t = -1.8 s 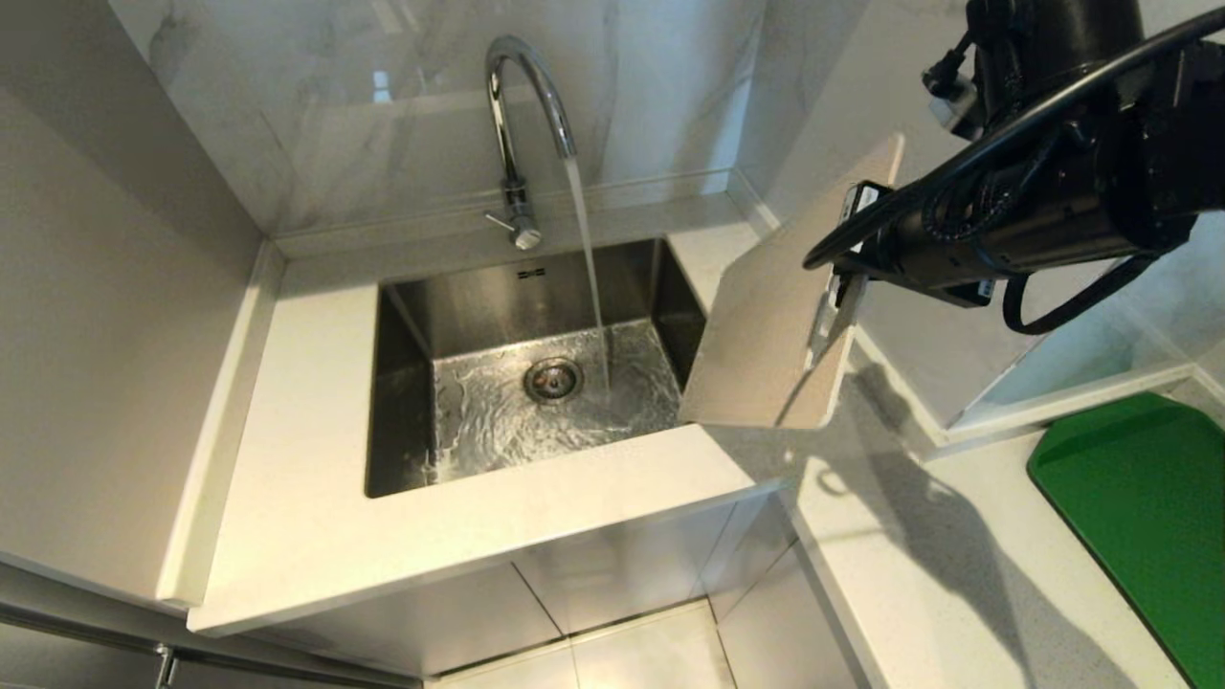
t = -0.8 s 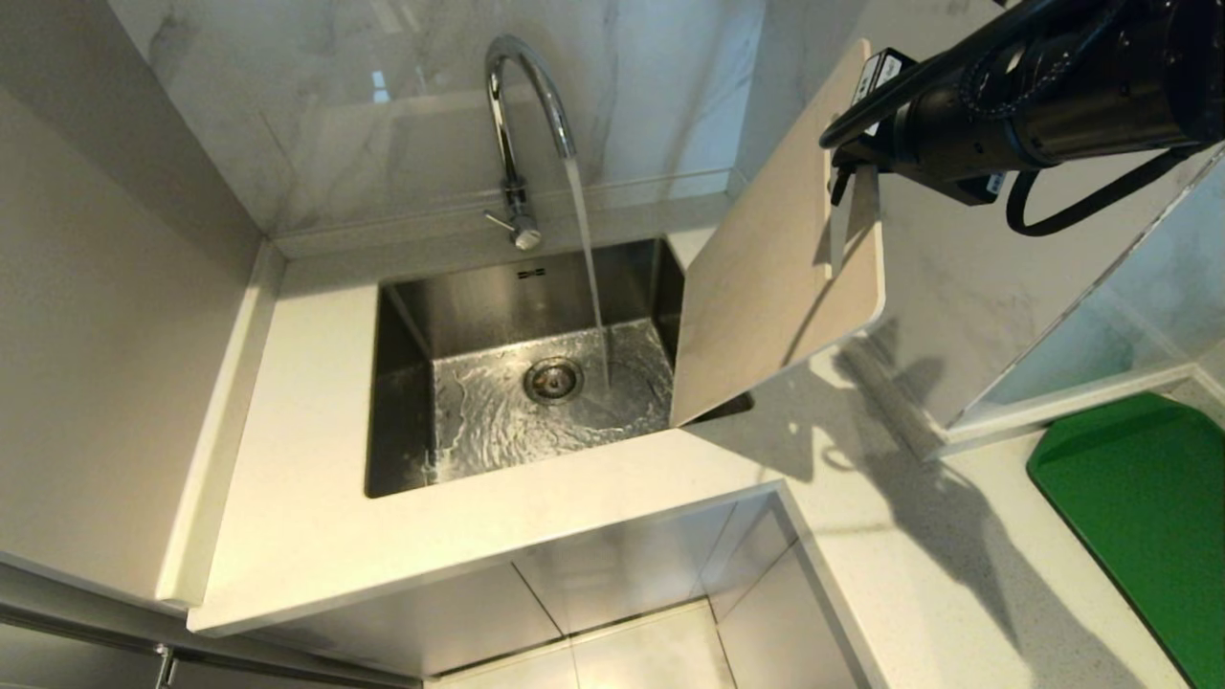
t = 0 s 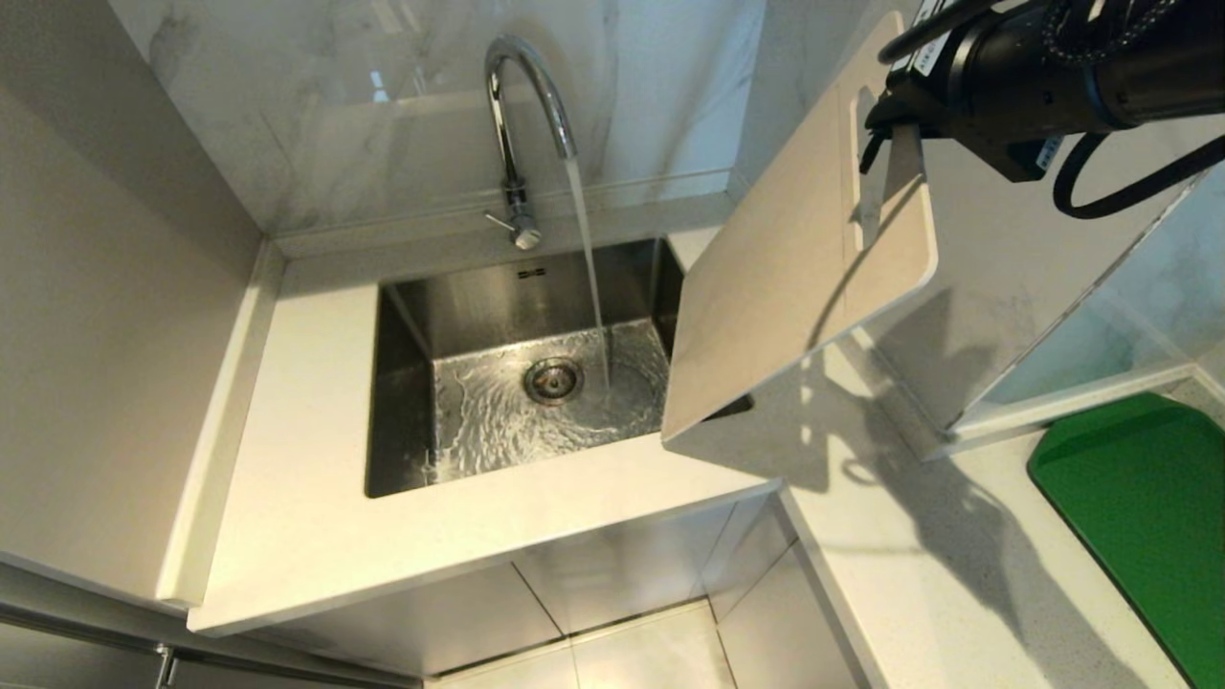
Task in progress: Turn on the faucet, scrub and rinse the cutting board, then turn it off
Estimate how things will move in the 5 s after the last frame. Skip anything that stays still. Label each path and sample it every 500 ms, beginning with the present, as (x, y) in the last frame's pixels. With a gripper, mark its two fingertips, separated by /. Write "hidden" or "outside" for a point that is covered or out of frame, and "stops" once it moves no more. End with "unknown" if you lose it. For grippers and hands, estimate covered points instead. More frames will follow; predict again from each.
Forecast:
beige cutting board: (804, 249) (826, 244) (843, 241) (847, 237) (853, 232) (854, 230) (834, 237) (786, 256) (698, 301) (636, 347) (636, 354)
right gripper: (869, 124)/(888, 130) (899, 108)/(918, 116) (921, 95)/(940, 105) (921, 93)/(941, 103) (923, 91)/(942, 100) (922, 89)/(942, 99) (911, 97)/(930, 106) (877, 119)/(895, 128) (786, 173)/(802, 181) (712, 228)/(726, 235) (712, 234)/(726, 243)

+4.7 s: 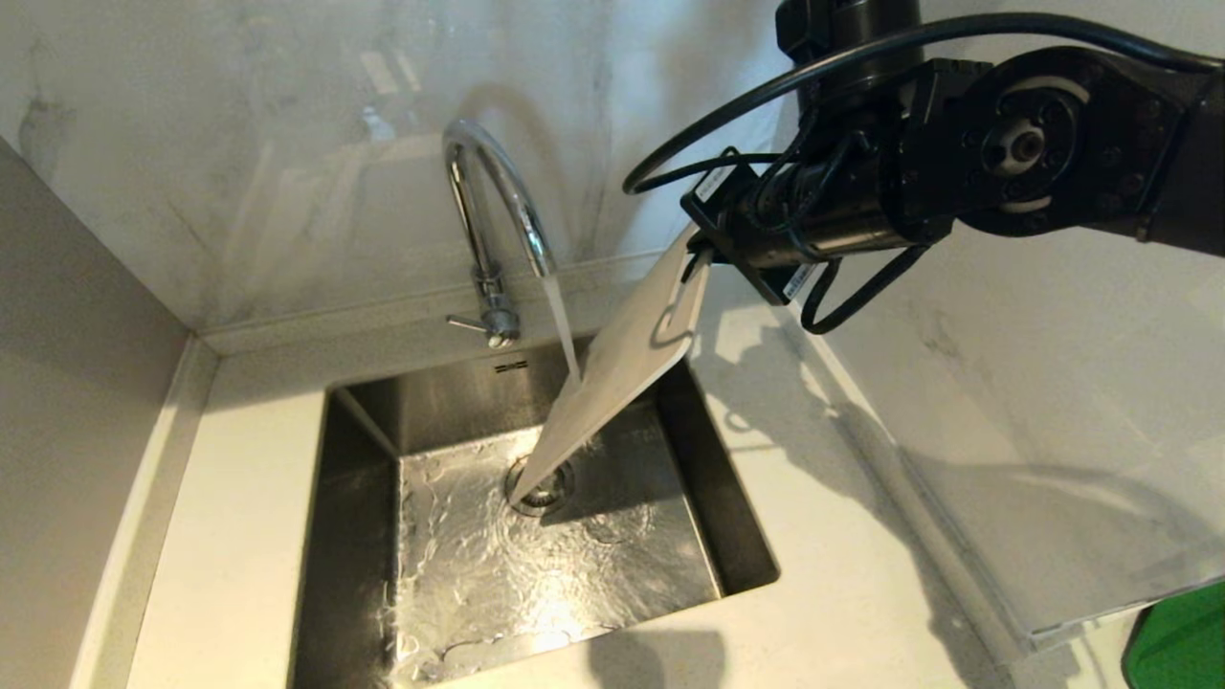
beige cutting board: (618, 362) (646, 350) (673, 337) (723, 326) (769, 319) (809, 315) (835, 319) (862, 322) (879, 320) (883, 325) (880, 330)
yellow and green sponge: hidden hidden hidden hidden hidden hidden hidden (109, 503) (223, 438) (380, 361) (529, 311)
left gripper: outside outside outside outside outside outside outside (149, 505)/(145, 515) (256, 443)/(252, 453) (407, 367)/(402, 378) (551, 318)/(546, 330)
right gripper: (691, 245)/(704, 253) (722, 229)/(737, 238) (753, 213)/(769, 222) (800, 193)/(817, 202) (846, 170)/(866, 181) (888, 152)/(909, 165) (923, 144)/(945, 159) (957, 135)/(980, 153) (977, 127)/(1000, 148) (978, 133)/(1002, 153) (973, 140)/(998, 159)

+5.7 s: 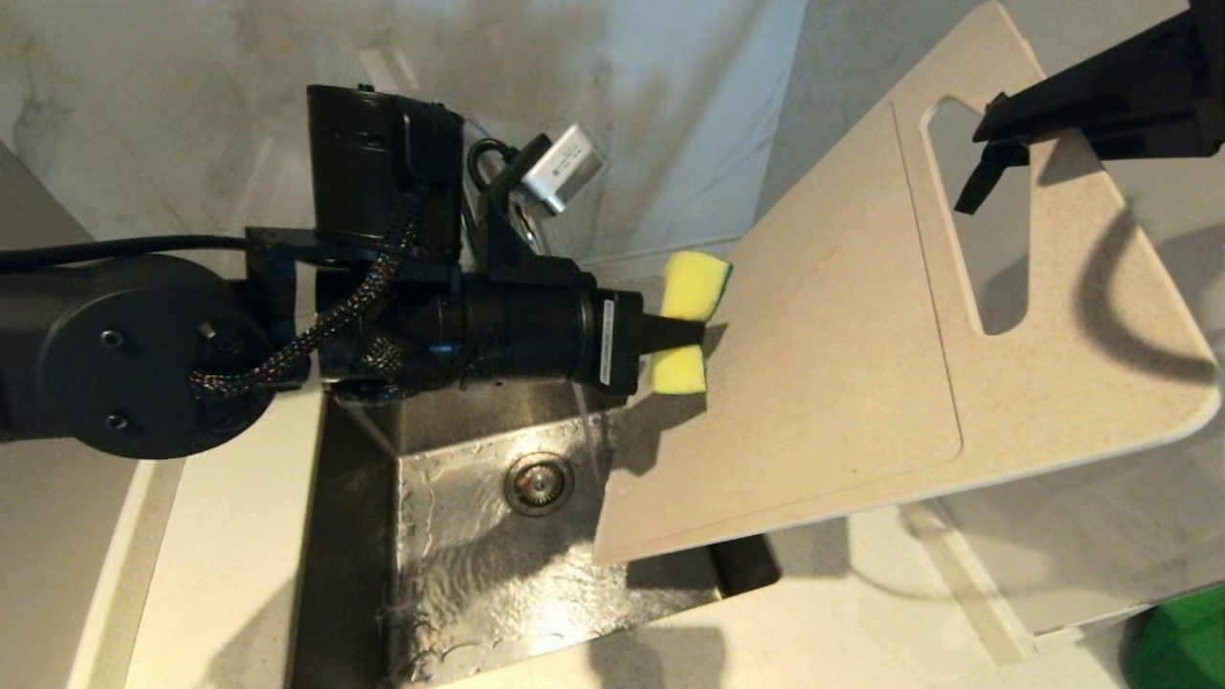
beige cutting board: (881, 329) (907, 330) (934, 331) (946, 331) (945, 330) (946, 334) (955, 348) (992, 370) (1021, 380) (1006, 381) (981, 380)
yellow and green sponge: (689, 322) (697, 392) (705, 463) (654, 553) (615, 570) (644, 456) (718, 352) (751, 356) (735, 409) (671, 474) (612, 500)
left gripper: (706, 331)/(699, 341) (714, 400)/(706, 408) (722, 469)/(713, 475) (670, 559)/(662, 562) (633, 577)/(625, 580) (664, 462)/(656, 470) (737, 360)/(729, 367) (766, 364)/(758, 372) (748, 415)/(740, 421) (684, 481)/(677, 485) (628, 507)/(621, 511)
right gripper: (976, 134)/(1001, 155) (993, 114)/(1018, 137) (1010, 94)/(1035, 119) (1028, 81)/(1053, 107) (1047, 75)/(1071, 102) (1058, 77)/(1083, 104) (1066, 80)/(1091, 107) (1116, 95)/(1140, 126) (1154, 87)/(1177, 121) (1144, 84)/(1167, 119) (1117, 96)/(1139, 128)

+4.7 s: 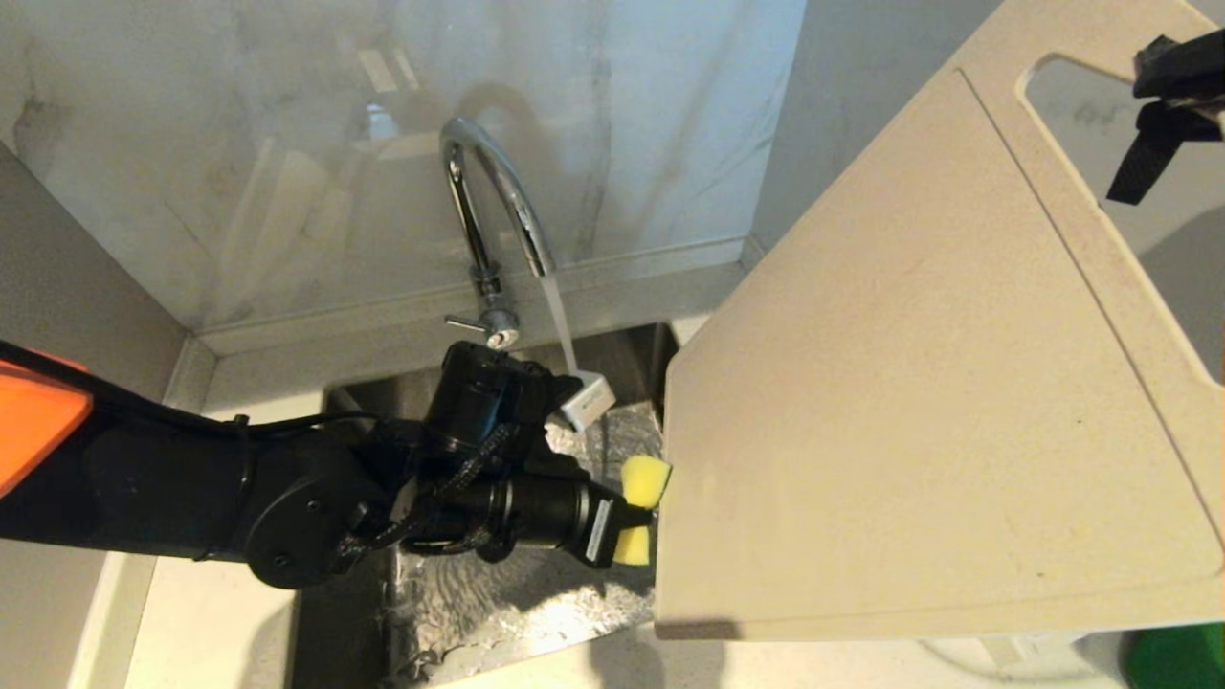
beige cutting board: (995, 383) (969, 378) (943, 376) (924, 407) (901, 465) (870, 508) (843, 540) (817, 571) (799, 596) (787, 617) (768, 632)
yellow and green sponge: (639, 509) (589, 491) (537, 446) (491, 368) (468, 319) (462, 304) (457, 303) (453, 303) (440, 311) (421, 323) (395, 340)
left gripper: (653, 517)/(645, 521) (606, 498)/(600, 503) (557, 453)/(551, 459) (515, 376)/(509, 384) (494, 326)/(488, 337) (487, 312)/(481, 323) (482, 311)/(477, 322) (478, 310)/(472, 322) (466, 318)/(460, 330) (450, 331)/(444, 342) (425, 347)/(419, 359)
right gripper: (1135, 86)/(1158, 121) (1100, 104)/(1123, 135) (1062, 128)/(1085, 155) (1021, 190)/(1045, 212) (976, 280)/(1000, 298) (943, 356)/(965, 371) (953, 421)/(973, 433) (963, 486)/(981, 494) (975, 548)/(991, 554) (987, 609)/(1003, 614) (974, 645)/(989, 649)

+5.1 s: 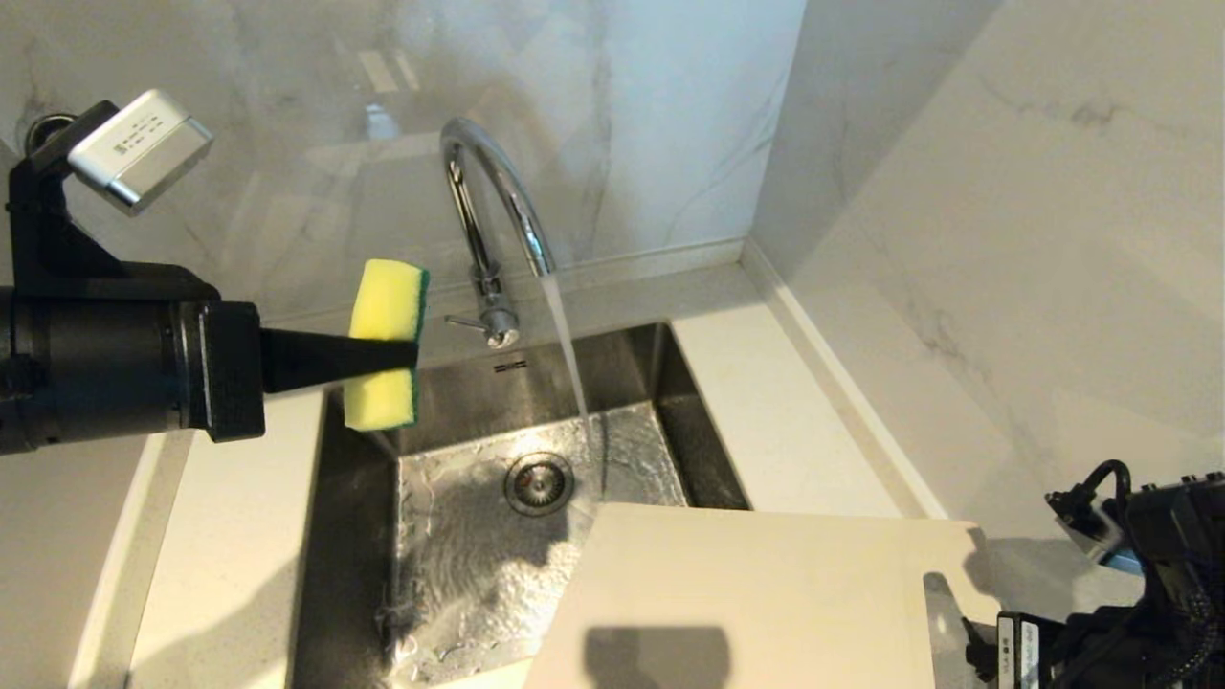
beige cutting board: (762, 635) (738, 637) (714, 637) (692, 637) (684, 635) stops
yellow and green sponge: (387, 344) (358, 343) (339, 340) (334, 334) (333, 338) (333, 345) (327, 350) (317, 354) (308, 358) stops
left gripper: (417, 352)/(411, 364) (392, 351)/(386, 362) (376, 348)/(370, 359) (372, 342)/(366, 353) (371, 346)/(366, 358) (371, 353)/(366, 364) (367, 358)/(362, 369) (358, 360)/(352, 372) (350, 364)/(344, 376) stops
right gripper: (967, 651)/(982, 655) (925, 658)/(940, 662) (889, 659)/(904, 663) (861, 651)/(876, 654) (849, 644)/(863, 649) (840, 638)/(853, 645) (829, 632)/(844, 645) (808, 581)/(820, 591) (812, 534)/(821, 541) (851, 491)/(860, 497) (919, 446)/(929, 452)

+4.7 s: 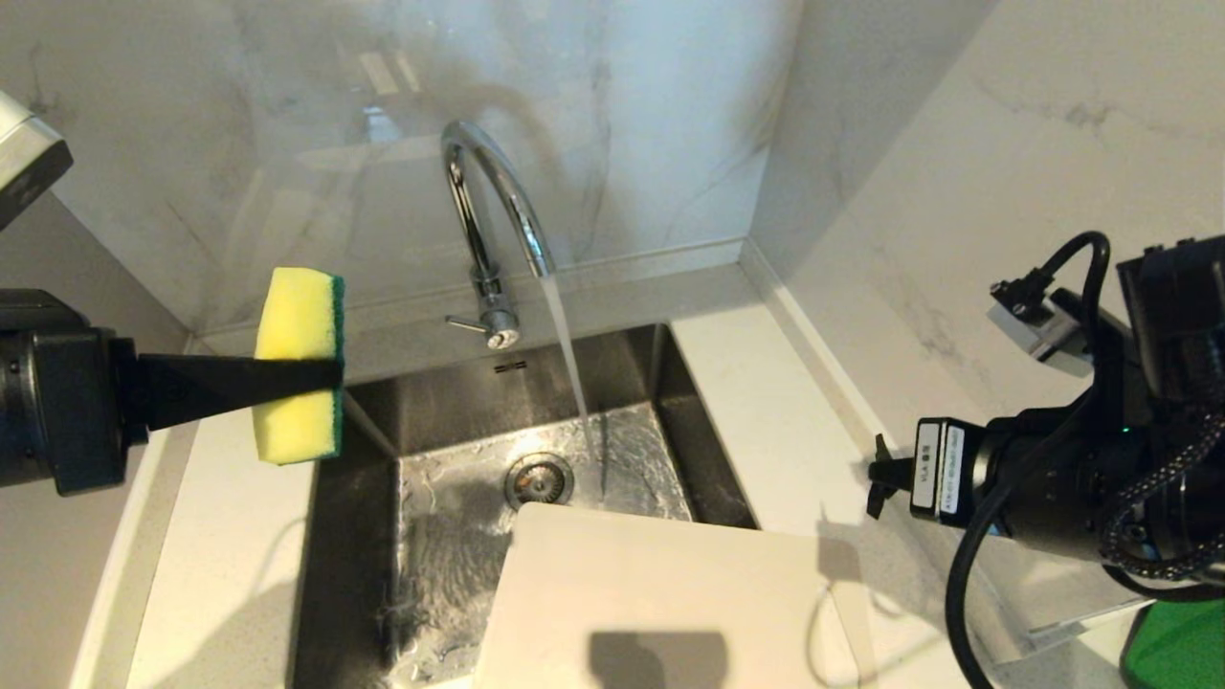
yellow and green sponge: (299, 366) (302, 362) (306, 359) (311, 358) (318, 359) (319, 368) (317, 372) (319, 381) (314, 392) (309, 379) (291, 365)
left gripper: (343, 373)/(337, 385) (345, 370)/(339, 381) (348, 366)/(342, 378) (353, 364)/(347, 375) (360, 365)/(354, 376) (359, 374)/(354, 386) (358, 380)/(353, 391) (359, 389)/(353, 400) (355, 400)/(349, 410) (352, 386)/(346, 398) (337, 372)/(331, 384)
right gripper: (869, 471)/(879, 477) (963, 424)/(973, 431) (1028, 390)/(1037, 398) (1045, 377)/(1054, 385) (1057, 380)/(1067, 389) (1157, 435)/(1166, 446) (1221, 578)/(1223, 591) outside outside outside outside

